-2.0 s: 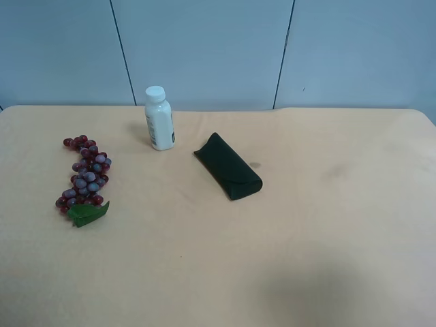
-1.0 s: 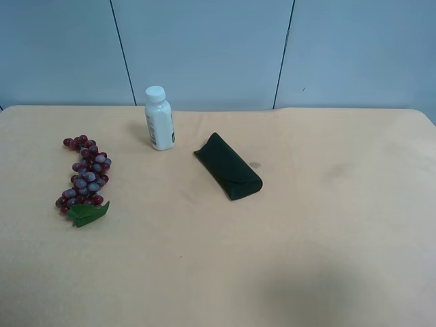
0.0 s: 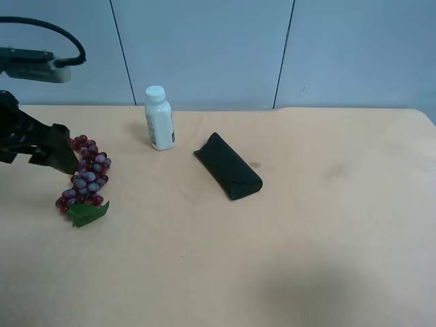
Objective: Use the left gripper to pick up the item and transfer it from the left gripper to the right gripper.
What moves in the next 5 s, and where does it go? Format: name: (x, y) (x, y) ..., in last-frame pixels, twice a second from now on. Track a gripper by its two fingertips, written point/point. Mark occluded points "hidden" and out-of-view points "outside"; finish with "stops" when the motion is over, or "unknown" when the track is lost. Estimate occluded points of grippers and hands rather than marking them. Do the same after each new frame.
bunch of purple grapes with green leaf: (85, 180) (85, 180) (85, 180) (84, 181) (73, 183) (44, 173) (40, 163) (73, 169) (119, 149) (173, 172) (184, 178)
left gripper: (74, 173)/(10, 162) (97, 180)/(39, 171) (102, 190)/(49, 182) (98, 202)/(53, 192) (80, 196)/(64, 192) (52, 176)/(37, 172) (40, 162)/(26, 157) (80, 172)/(68, 161) (125, 153)/(111, 145) (176, 178)/(161, 169) (188, 182)/(173, 172)

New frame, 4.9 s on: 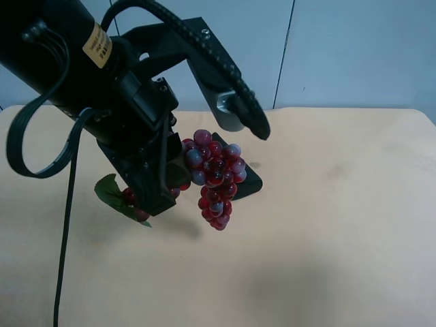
bunch of purple grapes with green leaf: (184, 177) (187, 171) (194, 140) (195, 135) (194, 140) (195, 136) (204, 158) (215, 196) (187, 210) (220, 213) (214, 214)
left gripper: (187, 182)/(172, 172) (190, 174)/(176, 164) (200, 141)/(186, 132) (202, 133)/(190, 123) (217, 130)/(203, 119) (227, 127)/(214, 116) (229, 132)/(208, 99) (226, 142)/(195, 74) (173, 119)/(142, 37) (102, 106)/(65, 27) outside
right gripper: outside (356, 165)/(406, 111) (252, 183)/(280, 117) (217, 178)/(247, 114) (196, 194)/(222, 129) (201, 180)/(213, 148) (204, 171)/(210, 155) (205, 169)/(210, 157) stops

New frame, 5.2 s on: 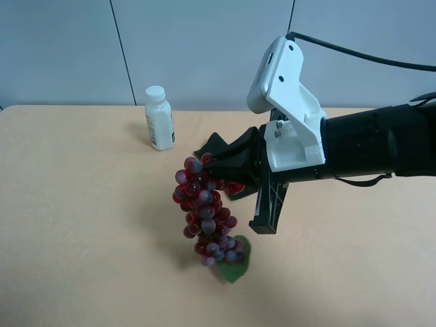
bunch of purple grapes with green leaf: (212, 215) (214, 208) (190, 206) (213, 208) (219, 196) (219, 137) (245, 142) (312, 124) (310, 147) (311, 159) (299, 160)
right gripper: (204, 168)/(208, 158) (204, 168)/(208, 158) (204, 168)/(208, 158) (208, 164)/(212, 154) (218, 151)/(222, 142) (229, 94)/(231, 87) (268, 92)/(268, 84) (330, 83)/(328, 75) (334, 105)/(331, 98) (333, 122)/(327, 116) (311, 129)/(305, 124)

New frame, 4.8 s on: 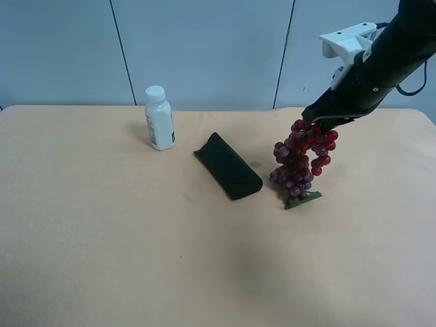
right gripper: (315, 129)/(308, 123) (306, 129)/(300, 124) (324, 129)/(306, 127) (331, 130)/(313, 132) (361, 115)/(339, 123) outside outside outside outside outside outside

